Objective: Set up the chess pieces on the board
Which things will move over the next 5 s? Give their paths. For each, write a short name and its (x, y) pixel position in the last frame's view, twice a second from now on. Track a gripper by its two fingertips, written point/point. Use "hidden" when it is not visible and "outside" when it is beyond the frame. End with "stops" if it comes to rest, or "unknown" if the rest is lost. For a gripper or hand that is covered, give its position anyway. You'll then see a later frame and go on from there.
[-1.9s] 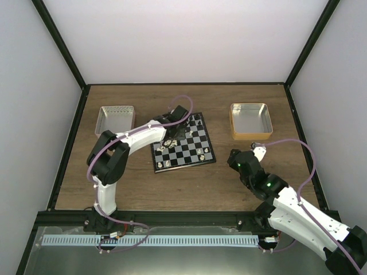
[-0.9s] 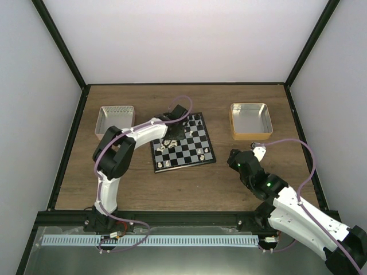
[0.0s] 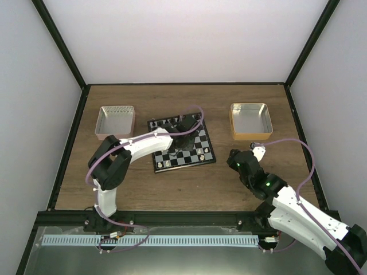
left gripper: (183, 148)/(188, 149) (190, 155)/(193, 156) (192, 154)/(196, 155) (191, 153)/(196, 154) (185, 148)/(191, 150) (172, 145)/(178, 144) (164, 142)/(170, 141) (163, 143)/(169, 142) (167, 145)/(171, 145) (177, 147)/(181, 148) (186, 150)/(190, 150)
right gripper: (232, 151)/(228, 162) (232, 151)/(228, 162) (232, 151)/(228, 162) (232, 152)/(227, 163) (230, 155)/(227, 166) (225, 160)/(224, 171) (221, 164)/(222, 175) stops

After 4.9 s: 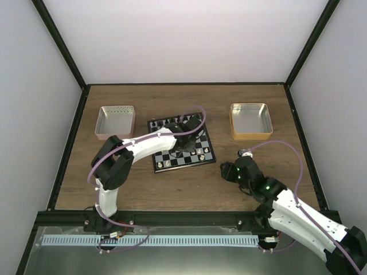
left gripper: (186, 150)/(190, 150) (185, 151)/(189, 152) (184, 152)/(188, 153) (173, 140)/(177, 145) (153, 117)/(158, 131) (150, 113)/(156, 129) (147, 111)/(152, 129) (145, 110)/(151, 129) (146, 110)/(151, 129) (161, 123)/(163, 138) (167, 131)/(168, 144)
right gripper: (221, 164)/(222, 176) (221, 164)/(222, 176) (221, 164)/(222, 176) (216, 157)/(216, 170) (208, 146)/(206, 158) (194, 135)/(191, 142) (187, 131)/(183, 135) (186, 131)/(182, 135) (186, 131)/(182, 135) (187, 132)/(184, 136) (185, 134)/(184, 139)

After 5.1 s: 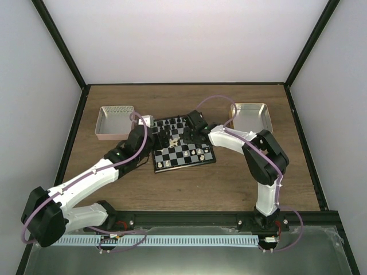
white pawn: hidden hidden hidden hidden (174, 127) hidden hidden hidden hidden (170, 132) (164, 135)
left gripper: (167, 132)/(169, 146) (164, 130)/(166, 144) (162, 129)/(164, 143) (163, 125)/(164, 138) (168, 115)/(164, 124) (172, 118)/(169, 125) (174, 123)/(172, 128) (174, 126)/(173, 129) (173, 127)/(172, 130) (169, 128)/(168, 132) (163, 132)/(163, 136)
right gripper: (183, 135)/(183, 140) (181, 139)/(181, 144) (180, 140)/(181, 146) (179, 137)/(179, 142) (176, 128)/(175, 132) (172, 125)/(172, 129) (170, 127)/(169, 131) (169, 129)/(169, 133) (170, 129)/(170, 134) (176, 127)/(171, 137) (193, 128)/(192, 139)

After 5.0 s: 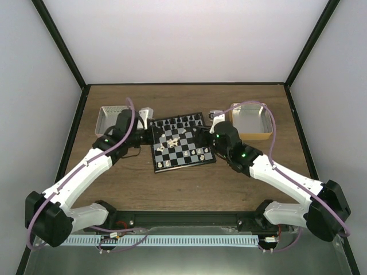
white pawn: (163, 135) hidden hidden hidden hidden hidden hidden (178, 154) stops
left gripper: (163, 132)/(162, 136) (174, 147)/(173, 152) (179, 154)/(177, 158) (180, 154)/(177, 158) (180, 154)/(175, 159) (173, 151)/(170, 157) (165, 149)/(164, 155) (158, 146)/(158, 153) stops
right gripper: (194, 128)/(193, 139) (207, 134)/(205, 147) (211, 137)/(209, 150) (211, 137)/(209, 150) (211, 137)/(209, 150) (209, 139)/(207, 151) (208, 140)/(205, 152) stops

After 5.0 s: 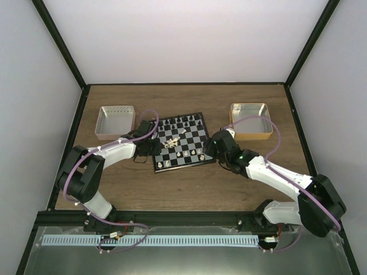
tall white chess piece: (165, 146) (163, 147) hidden (164, 151) (171, 146) (173, 145) (175, 145) (172, 144) (154, 144) stops
left gripper: (161, 145)/(161, 152) (162, 146)/(162, 152) (162, 147)/(162, 152) (165, 147)/(163, 151) (172, 142)/(170, 146) (174, 141)/(172, 145) (176, 140)/(173, 145) (175, 138)/(172, 143) (162, 126)/(160, 136) stops
right gripper: (205, 141)/(203, 152) (205, 141)/(203, 152) (205, 141)/(203, 152) (196, 140)/(194, 151) (184, 142)/(183, 148) (181, 141)/(180, 146) (178, 140)/(177, 144) (183, 140)/(181, 146) (201, 146)/(200, 157) (205, 151)/(203, 161) (205, 151)/(203, 162)

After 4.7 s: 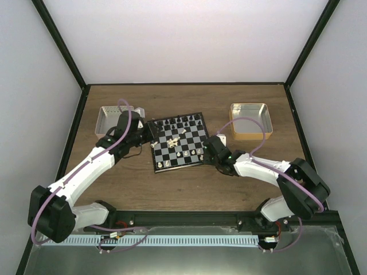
tall white chess piece: (154, 144) (154, 144) (154, 144) (154, 144) (154, 144) hidden hidden hidden (174, 134) (180, 132) (179, 136)
left gripper: (161, 126)/(158, 136) (158, 126)/(156, 137) (156, 126)/(155, 138) (157, 132)/(157, 141) (158, 135)/(157, 142) (158, 139)/(157, 145) (158, 142)/(157, 148) (160, 141)/(159, 146) (174, 135)/(172, 139) (178, 132)/(177, 136) (179, 134)/(177, 138)
right gripper: (204, 152)/(203, 162) (205, 151)/(204, 161) (206, 149)/(205, 160) (206, 149)/(205, 160) (206, 149)/(205, 160) (206, 149)/(205, 160) (207, 148)/(206, 159) (204, 147)/(204, 158) (189, 135)/(192, 146) (181, 124)/(188, 137) (177, 129)/(182, 138)

